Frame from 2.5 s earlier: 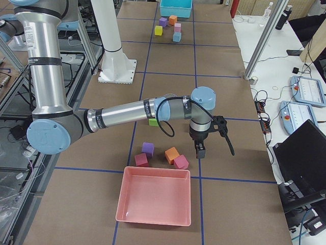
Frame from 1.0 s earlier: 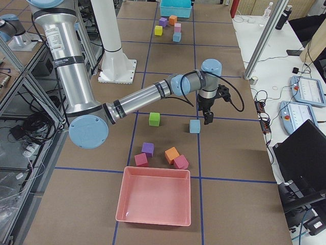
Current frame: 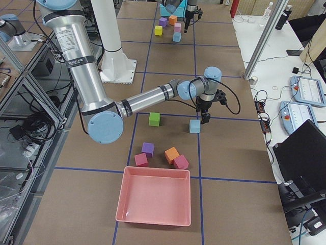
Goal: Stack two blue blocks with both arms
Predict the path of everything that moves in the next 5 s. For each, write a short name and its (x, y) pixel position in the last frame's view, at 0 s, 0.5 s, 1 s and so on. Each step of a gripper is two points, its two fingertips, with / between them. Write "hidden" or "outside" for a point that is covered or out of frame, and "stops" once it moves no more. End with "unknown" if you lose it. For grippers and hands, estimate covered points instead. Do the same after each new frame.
light blue block: (195, 126) (195, 126) (195, 126) (195, 126) (195, 125) (196, 119) (198, 104) (195, 94) (191, 84) (186, 75) (182, 67)
robot's left gripper: (187, 27)/(185, 32) (186, 28)/(185, 33) (186, 28)/(184, 33) (185, 28)/(184, 33) (186, 28)/(184, 33) (184, 29)/(182, 34) (182, 31)/(180, 36) (181, 32)/(178, 38) (179, 34)/(176, 38) (178, 35)/(176, 38) (181, 32)/(180, 36)
robot's right gripper: (198, 112)/(202, 123) (199, 118)/(202, 129) (198, 118)/(200, 129) (196, 120)/(199, 131) (195, 122)/(198, 131) (197, 117)/(199, 125) (199, 102)/(201, 108) (197, 91)/(197, 97) (193, 80)/(193, 85) (188, 67)/(187, 72) (183, 65)/(182, 70)

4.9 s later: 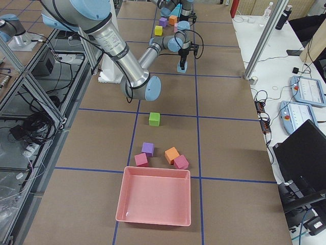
robot's left gripper: (180, 33)/(180, 36) (183, 32)/(183, 36) (185, 33)/(186, 37) (186, 38)/(187, 42) (185, 49)/(186, 53) (183, 57)/(184, 62) (182, 63)/(183, 67) (182, 61)/(183, 67) (183, 47)/(184, 54) (187, 31)/(188, 36) (194, 9)/(195, 14)
robot's right gripper: (184, 65)/(183, 69) (181, 66)/(181, 71) (181, 67)/(181, 73) (187, 62)/(187, 70) (201, 69)/(202, 78) (207, 82)/(209, 92) (210, 89)/(212, 99) (210, 90)/(212, 100) (213, 94)/(214, 105) (214, 100)/(215, 113) (204, 113)/(204, 127)

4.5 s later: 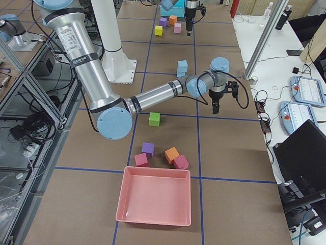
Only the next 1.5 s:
robot's left gripper: (187, 30)/(188, 36) (195, 9)/(195, 14) outside/(189, 3) outside/(182, 1)
robot's right gripper: (214, 100)/(215, 113) (204, 113)/(203, 128) (189, 128)/(188, 144) (184, 136)/(183, 153)

